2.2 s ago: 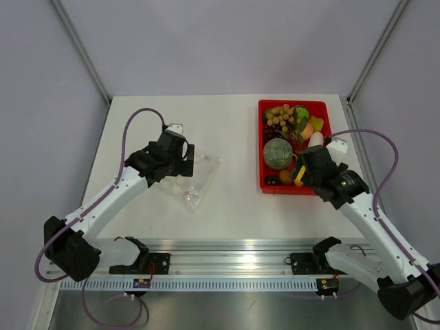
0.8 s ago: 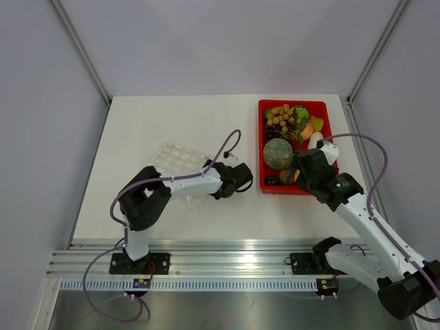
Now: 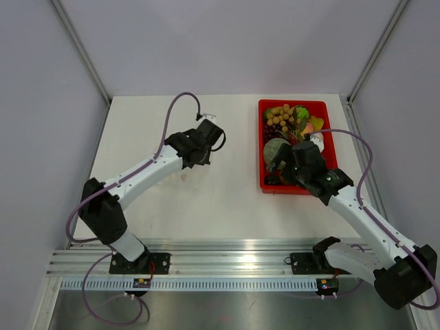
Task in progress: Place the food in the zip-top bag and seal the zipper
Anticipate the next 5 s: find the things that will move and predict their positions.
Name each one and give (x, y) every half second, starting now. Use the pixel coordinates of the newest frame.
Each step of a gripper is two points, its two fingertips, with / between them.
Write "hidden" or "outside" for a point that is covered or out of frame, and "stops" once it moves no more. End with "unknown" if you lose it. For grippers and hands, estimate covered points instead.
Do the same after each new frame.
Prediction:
clear zip-top bag: (186, 162) (194, 157) (197, 156) (198, 157) (201, 157) (205, 156) (207, 153) (206, 151) (205, 157) stops
robot's left gripper: (199, 158)/(199, 158) (211, 151)/(211, 151) (212, 152)/(212, 152) (204, 149)/(204, 149) (201, 147)/(215, 148) (209, 150)/(223, 152) (214, 151)/(214, 151) (206, 145)/(206, 145) (210, 150)/(210, 150) (214, 150)/(214, 150) (215, 151)/(215, 151)
robot's right gripper: (268, 167)/(289, 176) (229, 161)/(247, 170) (222, 156)/(232, 162) (226, 151)/(226, 151) (226, 153)/(226, 153) (228, 152)/(228, 152) (232, 154)/(232, 154) (240, 156)/(240, 156) (238, 154)/(244, 155) (278, 125)/(294, 133) (298, 135)/(311, 142)

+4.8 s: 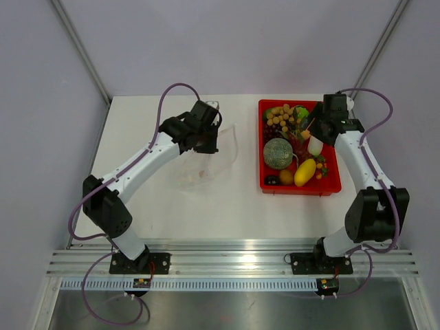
clear zip-top bag: (204, 157) (205, 158) (205, 159) (204, 160) (205, 161) (208, 159) (214, 158) (231, 159) (235, 161) stops
red grape bunch: (296, 146) (296, 146) (296, 146) (296, 146) (296, 147) (300, 149) (304, 147) (285, 124) (261, 123) (251, 144) (248, 150)
robot's left gripper: (215, 151)/(215, 151) (216, 153)/(216, 153) (217, 154)/(217, 154) (216, 156)/(216, 156) (216, 160)/(216, 160) (220, 155)/(220, 155) (224, 154)/(224, 154) (234, 150)/(234, 150) (238, 150)/(238, 150) stops
robot's right gripper: (303, 128)/(318, 137) (296, 133)/(305, 138) (296, 133)/(304, 134) (295, 134)/(302, 135) (298, 135)/(298, 135) (310, 137)/(310, 137) (315, 133)/(315, 133) (296, 108)/(296, 108) (268, 108)/(268, 108) (259, 133)/(259, 133) (257, 142)/(257, 142)

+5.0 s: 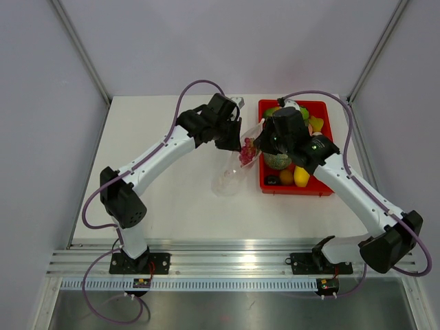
red grape bunch: (248, 151) (238, 166) (234, 165) (231, 163) (227, 161) (228, 164) (228, 166) (229, 165) (232, 166) stops
yellow mango: (302, 173) (302, 173) (302, 173) (301, 173) (303, 171) (305, 156) (278, 135) (246, 143) (229, 169) (224, 177) (222, 179)
robot's left gripper: (241, 150)/(241, 150) (241, 150)/(241, 150) (233, 151)/(233, 151) (229, 140)/(229, 140) (231, 137)/(231, 137) (235, 140)/(235, 140) (235, 143)/(235, 143) (235, 141)/(235, 141) (235, 143)/(235, 143) (233, 146)/(233, 146) (233, 147)/(233, 147)
robot's right gripper: (255, 142)/(257, 143) (264, 135)/(277, 138) (297, 157)/(316, 165) (294, 167)/(309, 173) (297, 164)/(311, 169) (304, 145)/(319, 152) (267, 122)/(282, 128) (240, 131)/(255, 137) (259, 130)/(277, 137) (287, 168)/(304, 174) (282, 174)/(298, 178)

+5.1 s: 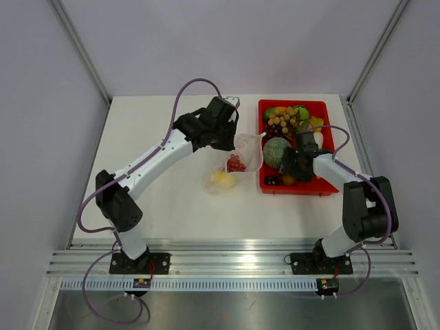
brown kiwi: (289, 178) (294, 171) (290, 154) (260, 149) (234, 165) (230, 163) stops
dark plum: (272, 181) (272, 181) (272, 181) (272, 181) (272, 181) (272, 181) (272, 181) (278, 178) (287, 172) (277, 146) (256, 149)
robot's right gripper: (281, 174)/(298, 179) (289, 173)/(301, 177) (295, 140)/(308, 144) (257, 133)/(270, 135) (256, 138)/(275, 140) (279, 169)/(298, 175) (266, 175)/(284, 179) (271, 177)/(285, 180) (280, 165)/(296, 169) (280, 131)/(296, 135) (249, 135)/(265, 137)

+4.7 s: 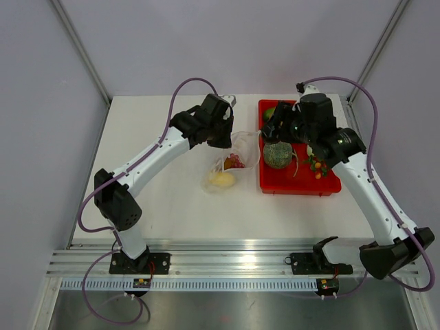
dark plum: (269, 135) (247, 158) (237, 168) stops
leafy sprig of red-orange berries: (318, 167) (318, 167) (318, 167) (318, 167) (318, 167) (318, 168) (318, 168) (314, 162) (299, 142) (269, 139) (241, 157)
robot's right gripper: (264, 128)/(280, 131) (243, 138)/(264, 141) (266, 132)/(285, 137) (305, 155)/(320, 163) (317, 162)/(330, 169) (314, 172)/(324, 177) (316, 173)/(321, 175) (319, 160)/(324, 163) (318, 138)/(322, 141) (265, 136)/(270, 137) (237, 145)/(257, 147)

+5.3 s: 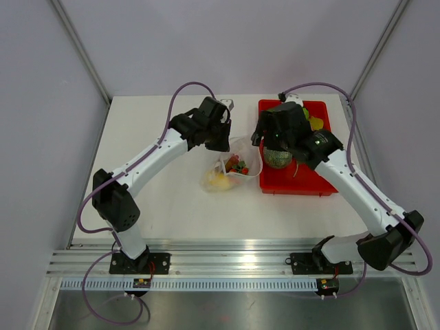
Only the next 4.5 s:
white radish with green leaves: hidden hidden (314, 147) (315, 146) (301, 135) (263, 127) (240, 143) (239, 153) (238, 160) (236, 164)
robot's right gripper: (254, 137)/(274, 141) (307, 145)/(324, 154) (306, 150)/(323, 158) (308, 151)/(319, 157) (307, 140)/(319, 146) (256, 138)/(268, 140) (236, 154)/(248, 155) (236, 162)/(248, 163) (239, 170)/(251, 171) (234, 174)/(246, 174)

